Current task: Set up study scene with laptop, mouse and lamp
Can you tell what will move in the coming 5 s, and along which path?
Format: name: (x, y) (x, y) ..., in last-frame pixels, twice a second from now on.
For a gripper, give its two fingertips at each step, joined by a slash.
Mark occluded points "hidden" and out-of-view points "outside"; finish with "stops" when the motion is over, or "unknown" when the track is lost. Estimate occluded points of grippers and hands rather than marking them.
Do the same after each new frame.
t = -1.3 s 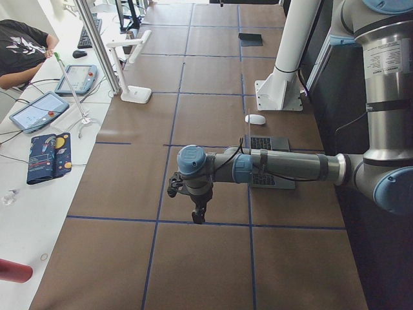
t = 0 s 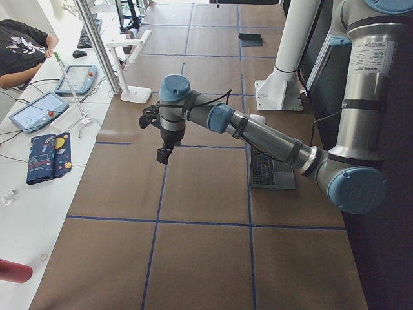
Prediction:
grey laptop: (270, 161) (270, 161) (270, 161) (270, 161) (270, 161) (270, 161) (271, 161) (272, 160) (269, 158) (258, 153) (247, 149)
robot's left gripper: (166, 164)/(177, 147) (172, 121)/(187, 109) (195, 113)/(212, 104) (212, 128)/(232, 123) (224, 133)/(243, 130) (231, 134)/(250, 131) (238, 139)/(254, 136) (242, 141)/(254, 138) (246, 138)/(248, 137) (239, 131)/(240, 131) (225, 125)/(226, 125)

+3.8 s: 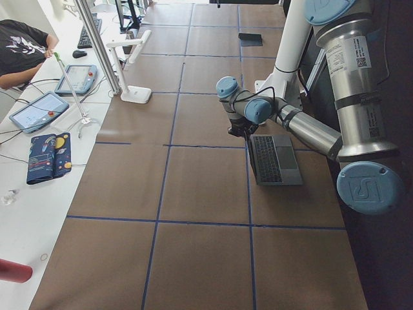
grey laptop: (273, 160) (262, 155) (251, 150) (237, 146) (221, 143) (202, 130) (188, 119) (184, 111) (179, 103) stops
robot's left gripper: (247, 139)/(248, 139) (243, 133)/(244, 133) (230, 127)/(231, 127) (216, 121)/(217, 121) (199, 118)/(200, 118) (180, 106)/(181, 106) (166, 88)/(167, 88) (162, 75)/(163, 75) (162, 75)/(164, 75) (159, 74)/(168, 75) (154, 69)/(168, 72)

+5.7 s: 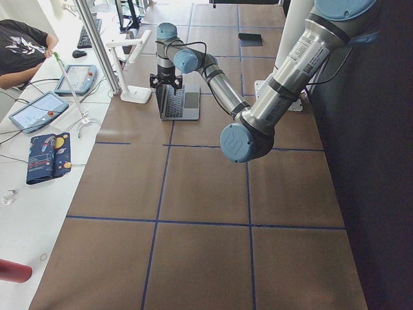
black mouse pad: (250, 39) (250, 39) (250, 39) (250, 39) (250, 39) (250, 39) (250, 39) (250, 39) (250, 39) (247, 40) (238, 44)
robot's left gripper: (159, 95)/(175, 96) (166, 123)/(185, 119) (177, 165)/(194, 153) (197, 198)/(206, 179) stops
robot's right gripper: (216, 9)/(213, 4) (213, 7)/(212, 3) (213, 6)/(212, 3) (219, 10)/(217, 6) (229, 17)/(228, 13) (235, 31)/(234, 27) (242, 31)/(240, 27) (243, 34)/(242, 30) (245, 36)/(243, 33) (245, 34)/(245, 34) (241, 35)/(241, 35)

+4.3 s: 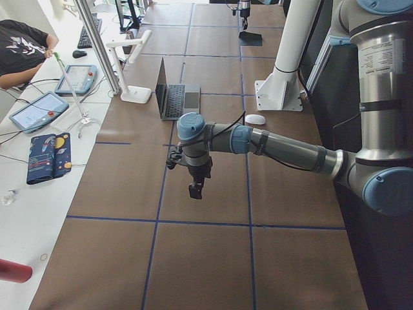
black mouse pad: (250, 39) (241, 42) (232, 46) (223, 50) (212, 56) (200, 63) (189, 69) stops
robot's left gripper: (200, 198)/(208, 179) (200, 198)/(208, 179) (200, 198)/(208, 179) (199, 198)/(208, 178) (199, 197)/(207, 178) (199, 197)/(207, 178) (199, 196)/(207, 177) (199, 195)/(207, 176) (197, 193)/(206, 174) (190, 176)/(202, 159) (189, 157)/(199, 141)
robot's right gripper: (245, 35)/(245, 34) (243, 34)/(243, 34) (232, 37)/(232, 37) (218, 43)/(218, 43) (205, 51)/(205, 51) (191, 58)/(191, 58) (185, 61)/(185, 61) (183, 64)/(183, 64) (183, 64)/(185, 60) (188, 54)/(188, 47) (196, 37)/(194, 30)

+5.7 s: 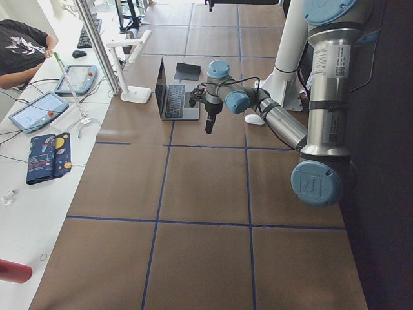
white computer mouse: (255, 119) (255, 119) (255, 119) (255, 119) (255, 119) (255, 119) (255, 118) (251, 114) (239, 103) (224, 91) (208, 80)
robot's left gripper: (210, 133)/(214, 119) (232, 126)/(234, 114) (253, 122)/(255, 110) (258, 122)/(260, 111) (257, 123)/(259, 112) (257, 125)/(259, 114) (258, 123)/(259, 116) (256, 119)/(257, 111) (243, 110)/(245, 103) (228, 96)/(229, 88) (210, 84)/(211, 78)
robot's right gripper: (212, 12)/(207, 6) (220, 3)/outside stops

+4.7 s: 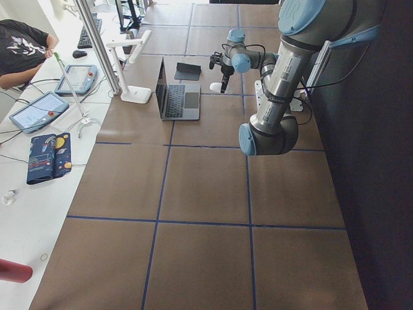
white computer mouse: (219, 87) (202, 76) (193, 70) (190, 67) (194, 67) (197, 67) stops
robot's left gripper: (222, 92)/(223, 85) (205, 80)/(206, 74) (195, 73)/(196, 67) (192, 70)/(192, 65) (197, 70)/(196, 64) (201, 68)/(200, 61) (196, 62)/(195, 53) (192, 63)/(193, 54) (190, 79)/(196, 70) (183, 105)/(194, 96) (177, 138)/(189, 126)

